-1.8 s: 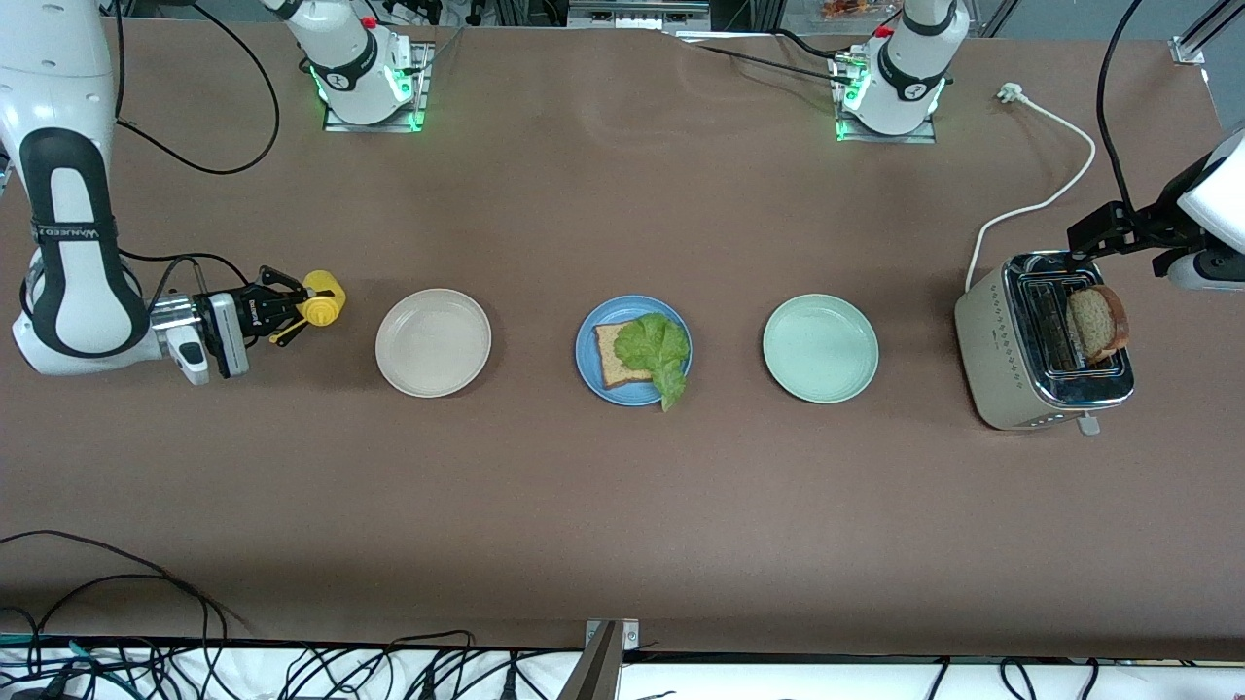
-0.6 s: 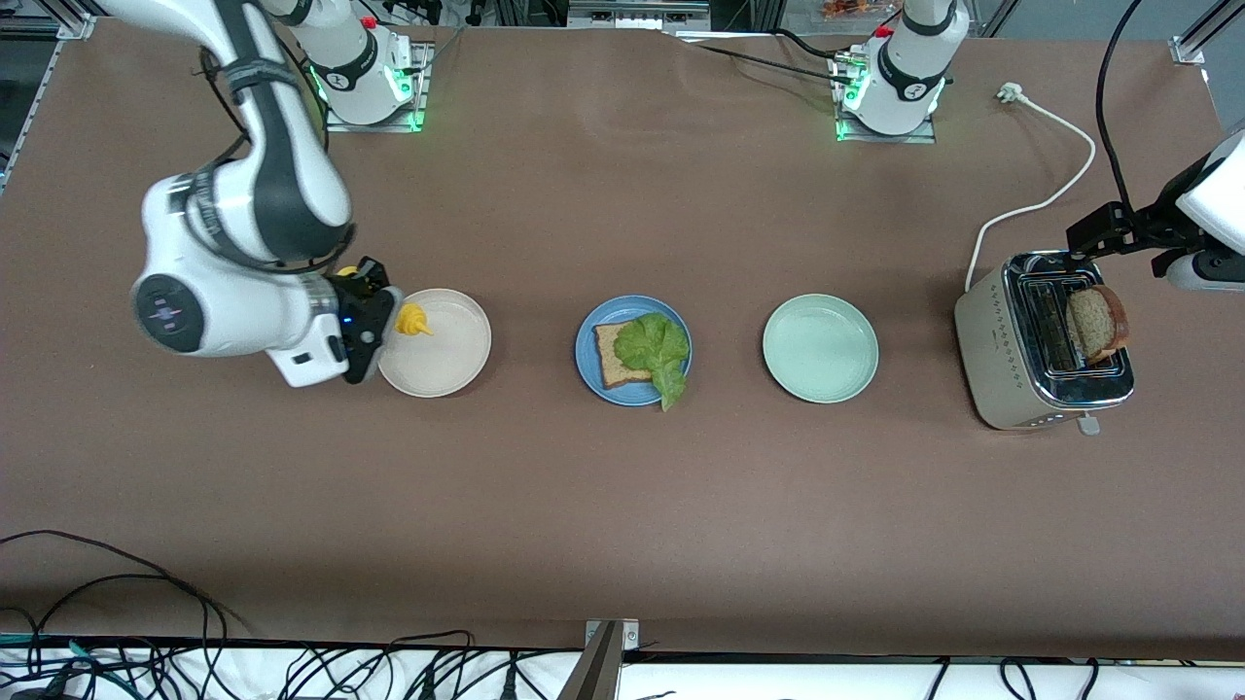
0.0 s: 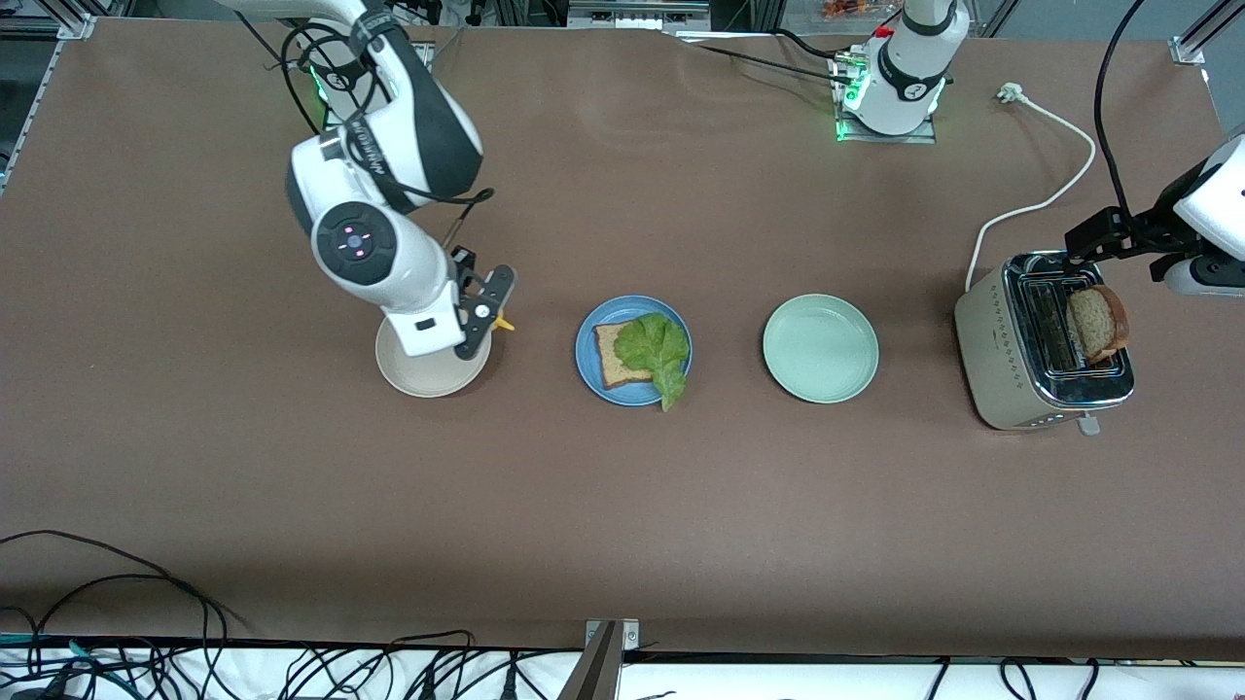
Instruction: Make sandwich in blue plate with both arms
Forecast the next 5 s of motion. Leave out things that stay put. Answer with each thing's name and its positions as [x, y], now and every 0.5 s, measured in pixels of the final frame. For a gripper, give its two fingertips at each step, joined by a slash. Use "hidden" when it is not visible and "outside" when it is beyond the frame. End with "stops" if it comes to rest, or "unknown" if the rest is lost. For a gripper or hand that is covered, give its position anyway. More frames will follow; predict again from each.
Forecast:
yellow mustard bottle: [471, 307] [504, 307] [536, 313] [551, 329] [554, 334] [548, 327] [538, 317] [510, 304] [466, 311] [433, 318] [372, 314]
robot's left gripper: [1068, 268]/[1150, 272] [1068, 268]/[1150, 273] [1070, 267]/[1152, 274] [1074, 267]/[1155, 274] [1081, 267]/[1163, 273] [1095, 266]/[1177, 270] [1110, 267]/[1188, 268] [1128, 295]/[1198, 289] [1110, 315]/[1173, 309] [1091, 320]/[1142, 315] [1093, 317]/[1129, 313]
robot's right gripper: [457, 304]/[459, 301] [510, 309]/[512, 306] [539, 322]/[541, 320] [559, 338]/[559, 336] [551, 346]/[550, 344] [551, 346]/[550, 344] [537, 328]/[537, 326] [510, 312]/[511, 309] [459, 314]/[460, 311] [423, 324]/[424, 320] [380, 311]/[379, 307]

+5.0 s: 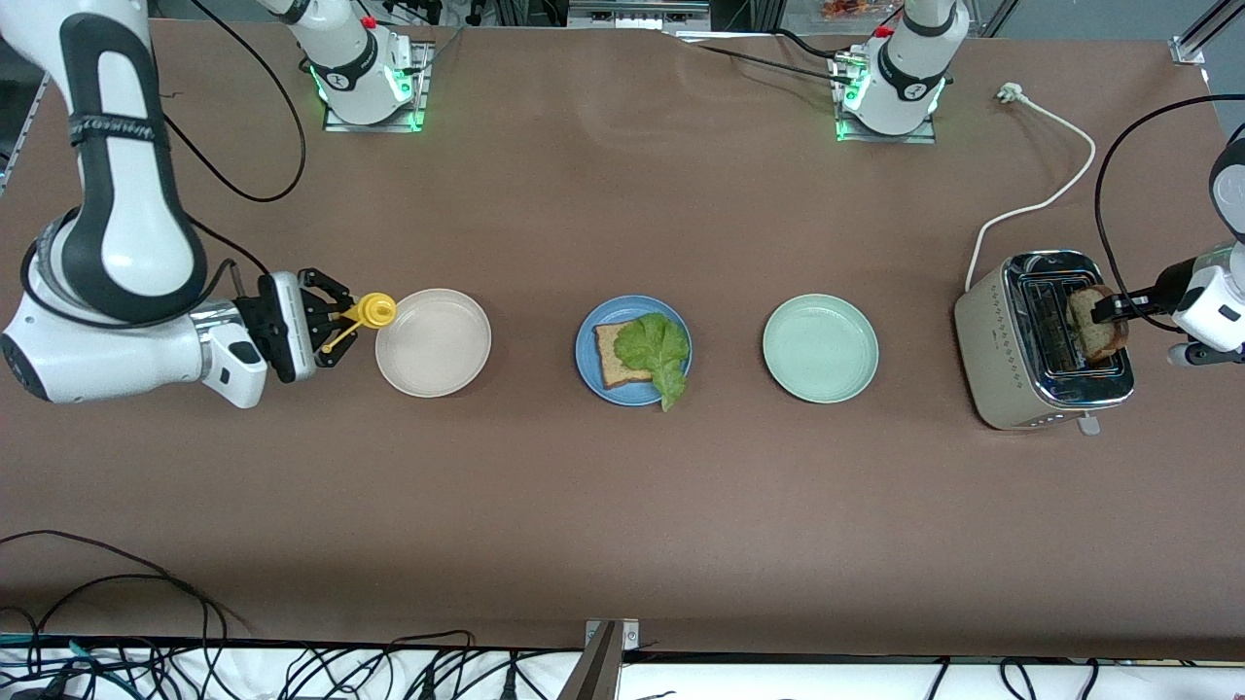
yellow mustard bottle: [366, 313] [352, 310] [338, 306] stops
toasted bread slice: [1097, 323] [1101, 332] [1104, 342] [1073, 344] [978, 334] [853, 319] [730, 304] [652, 334] [633, 349] stops
robot's left gripper: [1095, 317]/[1128, 313] [1107, 323]/[1115, 322] [1126, 328]/[1133, 328] [1117, 316]/[1125, 317] [1024, 307]/[1031, 308] [884, 286]/[889, 287] [751, 284]/[756, 285] [669, 318]/[673, 318] [646, 337]/[650, 338] stops
robot's right gripper: [377, 310]/[377, 306] [368, 303]/[366, 299] [354, 299]/[352, 296] [352, 300]/[350, 297] [351, 304]/[349, 300] [354, 317]/[351, 310] [349, 335]/[332, 297] [309, 348]/[292, 301] [272, 356]/[258, 303] [228, 356]/[226, 300] [175, 330]/[203, 276]

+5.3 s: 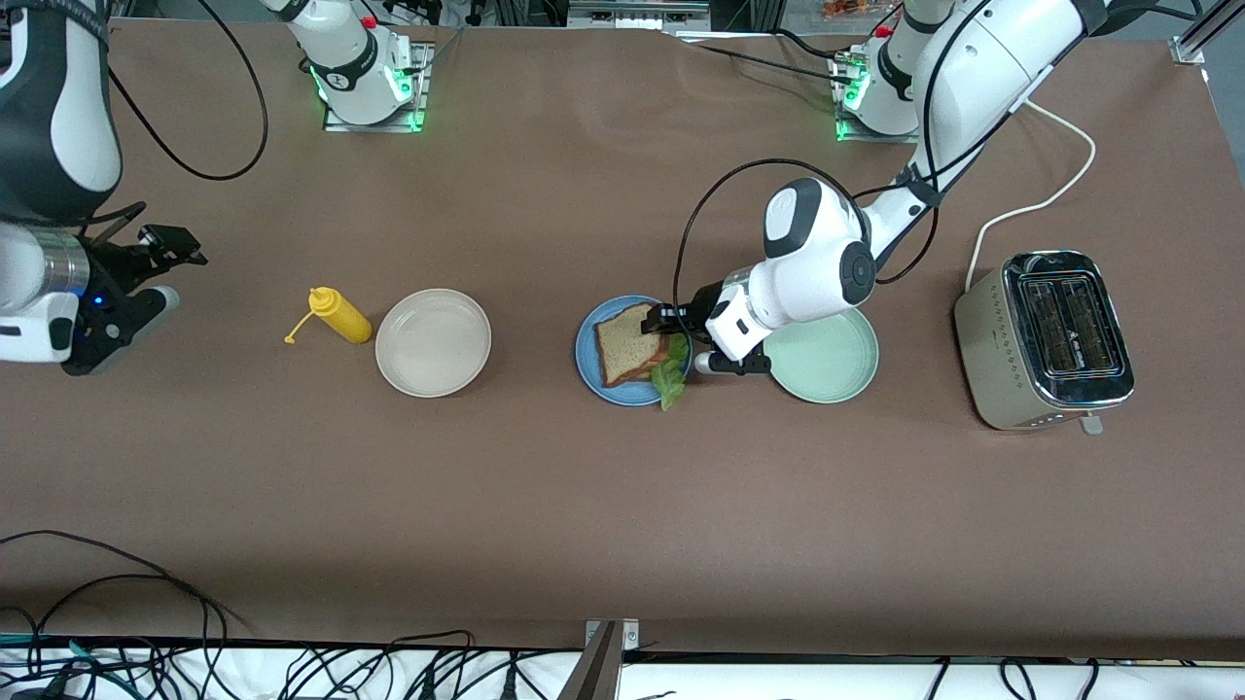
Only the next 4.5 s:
robot's left gripper: [642, 327]/[659, 329] [656, 325]/[694, 330] [748, 298]/[802, 306] [871, 284]/[936, 287] [981, 250]/[1056, 257] [1084, 202]/[1171, 209] [1087, 203]/[1173, 212] [1082, 209]/[1167, 218] [1080, 202]/[1166, 212] [1076, 196]/[1161, 207]
robot's right gripper: [146, 304]/[199, 259] [100, 285]/[175, 270] [77, 254]/[149, 257] [60, 248]/[133, 251] [80, 241]/[151, 248] [61, 224]/[133, 235] [52, 200]/[129, 213] [44, 190]/[123, 202] [45, 205]/[124, 217] [43, 207]/[122, 216]

